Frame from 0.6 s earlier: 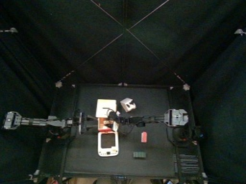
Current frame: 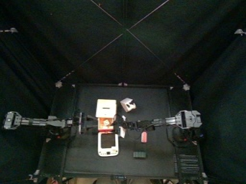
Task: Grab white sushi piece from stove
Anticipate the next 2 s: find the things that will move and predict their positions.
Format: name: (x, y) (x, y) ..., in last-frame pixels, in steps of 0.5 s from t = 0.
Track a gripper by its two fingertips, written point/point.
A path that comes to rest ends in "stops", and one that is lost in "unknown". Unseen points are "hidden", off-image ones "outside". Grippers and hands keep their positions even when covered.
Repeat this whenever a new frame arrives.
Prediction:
robot's right gripper: (110, 133)/(110, 125) (116, 149)/(115, 141) (116, 150)/(115, 142) (116, 152)/(115, 144) (114, 153)/(114, 145)

